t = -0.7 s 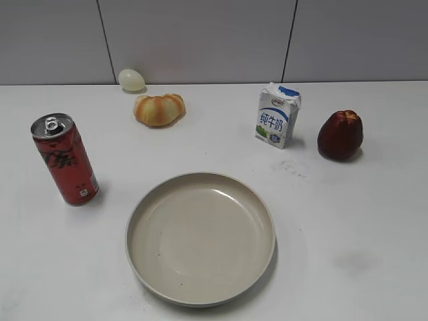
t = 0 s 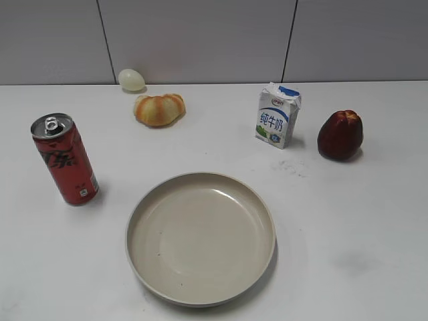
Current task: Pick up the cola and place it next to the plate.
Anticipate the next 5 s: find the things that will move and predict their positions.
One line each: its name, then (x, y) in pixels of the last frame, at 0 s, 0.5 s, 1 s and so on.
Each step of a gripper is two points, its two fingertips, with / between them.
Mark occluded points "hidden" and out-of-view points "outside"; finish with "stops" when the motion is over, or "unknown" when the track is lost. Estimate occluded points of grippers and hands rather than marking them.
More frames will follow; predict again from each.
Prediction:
red cola can: (65, 159) (65, 159) (65, 159) (65, 159) (65, 159) (65, 159) (65, 159) (70, 154) (94, 131) (119, 107) (150, 96)
black robot gripper: outside outside outside outside outside (47, 116)/(13, 102) (72, 128)/(35, 113) (86, 132)/(46, 119) (109, 110)/(70, 97) (132, 88)/(94, 76) (163, 78)/(126, 66)

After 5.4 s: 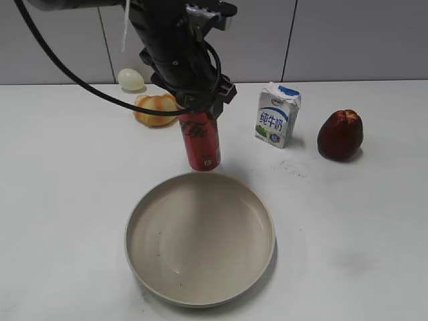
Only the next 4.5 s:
black robot gripper: (215, 118)/(180, 104) (218, 118)/(180, 100) (174, 108)/(142, 88) (78, 85)/(61, 68) (5, 68)/(0, 54) outside outside outside outside outside

